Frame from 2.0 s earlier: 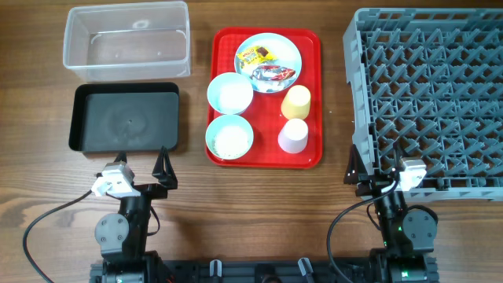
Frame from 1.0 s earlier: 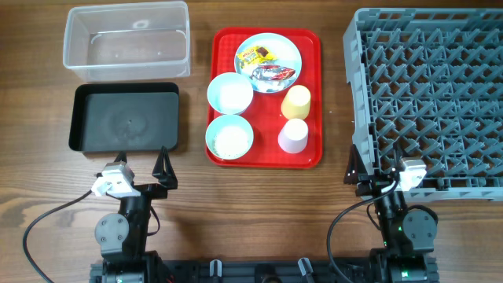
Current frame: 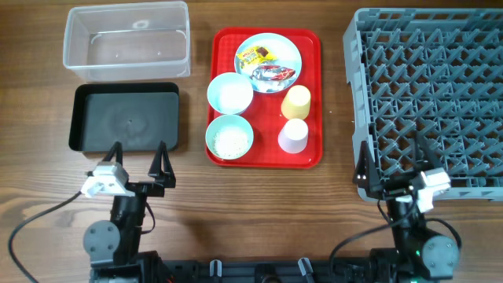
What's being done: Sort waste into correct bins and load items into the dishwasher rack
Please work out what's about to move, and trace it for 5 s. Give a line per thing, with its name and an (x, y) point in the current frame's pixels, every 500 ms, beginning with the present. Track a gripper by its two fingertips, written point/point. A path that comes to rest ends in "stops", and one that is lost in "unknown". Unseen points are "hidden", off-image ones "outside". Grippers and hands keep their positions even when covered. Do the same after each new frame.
red foil wrapper: (273, 73) (273, 73) (273, 73) (276, 75) (280, 77) (230, 31) (192, 23) (164, 43) stops
crumpled white napkin: (263, 76) (263, 76) (263, 76) hidden hidden (214, 25) (182, 33) (130, 47) stops
robot's left gripper: (121, 142)/(162, 142) (108, 105)/(155, 105) (142, 86)/(179, 78) (239, 49)/(275, 59) (258, 69)/(281, 75) (269, 47)/(269, 47) (120, 37)/(154, 26) (235, 35)/(269, 42) (262, 57)/(265, 57) (229, 6)/(229, 6) (248, 57)/(275, 63)
robot's right gripper: (364, 141)/(411, 131) (357, 108)/(409, 86) (330, 70)/(367, 66) (329, 94)/(357, 93) (330, 99)/(358, 98) stops

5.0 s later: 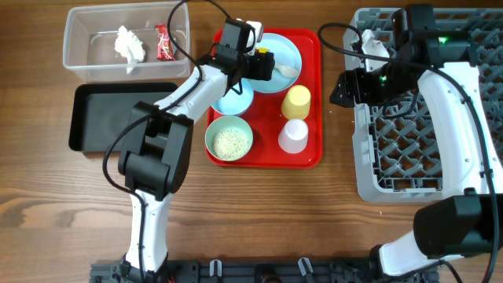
yellow snack wrapper: (256, 58) (189, 62) (135, 64) hidden (116, 64) (116, 64) hidden (116, 64) stops
green bowl: (229, 138) (229, 138) (229, 138) (229, 138) (227, 139) (224, 141) (165, 120) (155, 109) (146, 98) (148, 99) (144, 103)
white rice: (230, 144) (230, 144) (230, 144) (230, 144) (229, 145) (225, 147) (166, 126) (150, 116) (140, 108) (141, 116) (137, 127)
robot's left gripper: (248, 57)/(275, 63) (253, 23)/(253, 23) (122, 40)/(157, 30) (231, 111)/(266, 121) (246, 142)/(255, 145) (248, 148)/(249, 148) (199, 108)/(199, 108) (162, 101)/(162, 101) (151, 88)/(151, 88) (152, 89)/(152, 89) (145, 94)/(145, 94)
robot's right gripper: (331, 100)/(357, 99) (332, 100)/(359, 99) (332, 98)/(359, 97) (331, 93)/(361, 91) stops

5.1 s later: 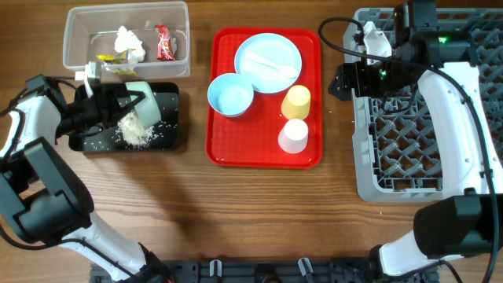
green bowl: (143, 104) (146, 97) (141, 94) (175, 102) (223, 120) (230, 125) (237, 130) stops
light blue bowl: (230, 94) (230, 94) (230, 94) (230, 94) (229, 91) (225, 83) (221, 75) (218, 79) (216, 87) hidden hidden
robot's left gripper: (145, 95)/(145, 95) (143, 88)/(143, 88) (133, 85)/(133, 85) (186, 88)/(186, 88) (255, 135)/(255, 135) (245, 136)/(273, 156) (147, 74)/(190, 69) (137, 86)/(178, 78) stops
robot's right gripper: (330, 90)/(362, 88) (329, 90)/(362, 88) (329, 90)/(362, 88) (329, 90)/(362, 87) (329, 90)/(363, 87) (329, 90)/(363, 87) (258, 55)/(289, 52) (226, 84)/(247, 87) (231, 91)/(232, 91) (296, 37)/(296, 37) outside

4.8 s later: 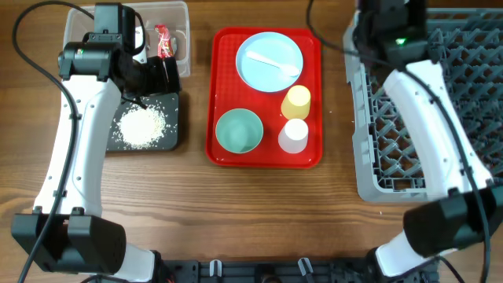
light blue bowl: hidden (407, 31) (413, 33) (397, 42) (381, 50) (378, 51) (378, 51) (378, 51) hidden (378, 51) hidden
robot's right gripper: outside (416, 21)/(416, 21) (424, 23)/(424, 23) (395, 29)/(406, 21) (359, 46)/(393, 26) (285, 72)/(316, 57) (251, 134)/(263, 133) (262, 140)/(262, 140) (407, 54)/(407, 54) (443, 76)/(444, 76) (429, 83)/(429, 83)

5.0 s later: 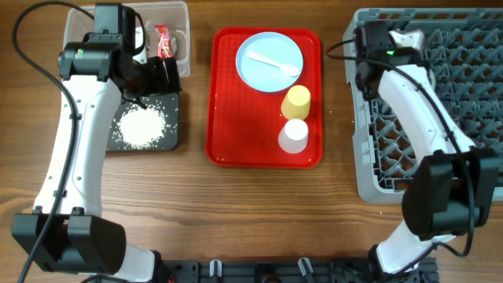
green bowl: hidden hidden hidden hidden hidden hidden hidden hidden (410, 80) hidden (385, 108)
robot's right gripper: (429, 83)/(429, 83) (382, 104)/(388, 103) (376, 113)/(377, 113) (334, 98)/(377, 95) (337, 89)/(376, 84) (371, 85)/(386, 82) (393, 80)/(397, 79) (409, 68)/(410, 67) (419, 75)/(419, 75) (431, 86)/(431, 86) (394, 111)/(410, 108)

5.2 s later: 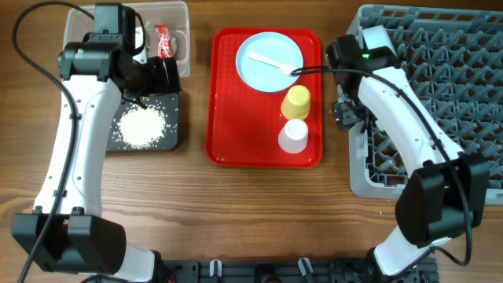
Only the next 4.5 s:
pale pink cup: (293, 136) (293, 136) (293, 136) (291, 138) (300, 137) (370, 144) (475, 167) (458, 170) (450, 173) (450, 173)
yellow cup: (296, 102) (296, 102) hidden hidden hidden (300, 111) stops
robot's right gripper: (353, 124)/(393, 111) (291, 90)/(329, 87) (276, 123)/(313, 122) (273, 137)/(306, 137) (286, 147)/(309, 146) (374, 117)/(402, 128) (472, 153)/(492, 176) (454, 150)/(480, 183) (354, 83)/(396, 96) (286, 98)/(322, 101)

